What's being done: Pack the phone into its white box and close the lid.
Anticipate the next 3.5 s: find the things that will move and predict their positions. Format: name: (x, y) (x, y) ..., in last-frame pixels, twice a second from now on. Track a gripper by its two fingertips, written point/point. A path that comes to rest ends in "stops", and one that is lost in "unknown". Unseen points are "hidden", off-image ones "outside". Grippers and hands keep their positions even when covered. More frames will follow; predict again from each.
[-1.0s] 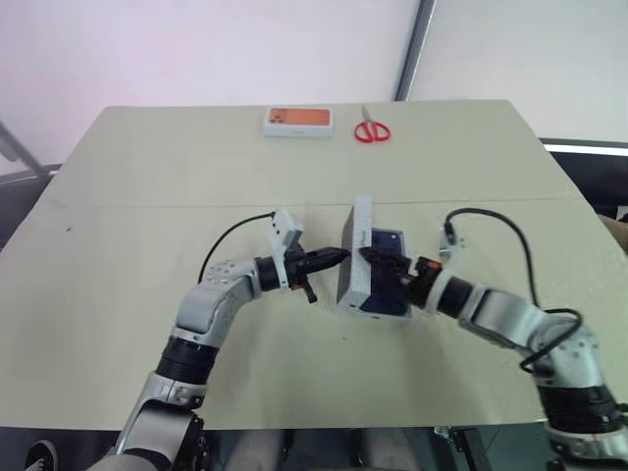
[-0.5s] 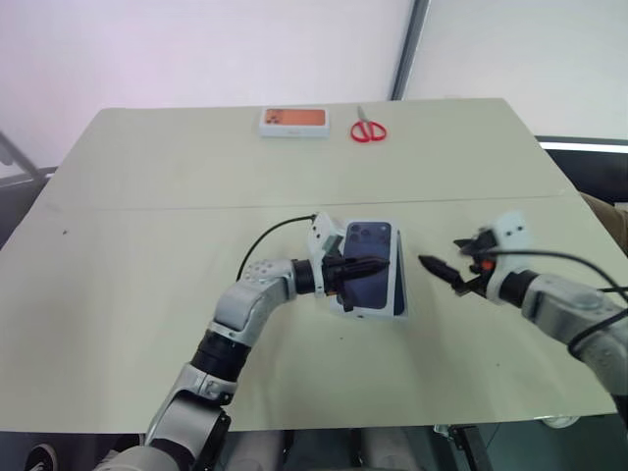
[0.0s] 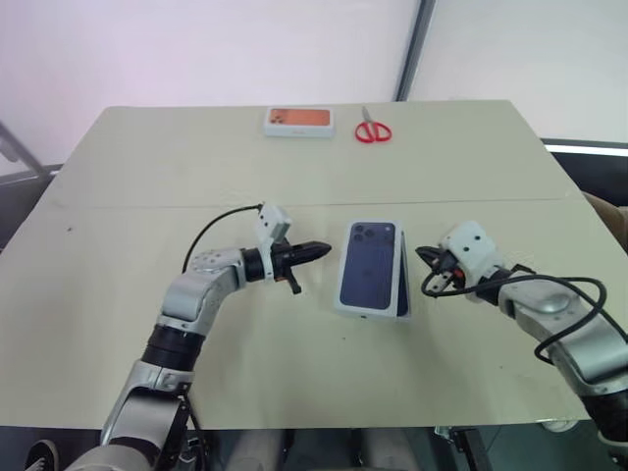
white box lid with blue phone picture: (370, 268) (373, 269) (385, 270) (385, 270) (384, 271) stops
left gripper: (332, 248)/(330, 245) (343, 267)/(341, 264) (354, 264)/(352, 261) (354, 257)/(352, 254) (374, 239)/(371, 236) (346, 271)/(341, 263) (281, 254)/(264, 232) (235, 277)/(211, 249)
right gripper: (415, 250)/(418, 248) (404, 260)/(407, 258) (412, 266)/(415, 263) (411, 262)/(414, 258) (396, 249)/(399, 245) (396, 279)/(402, 271) (394, 265)/(413, 235) (404, 288)/(423, 250)

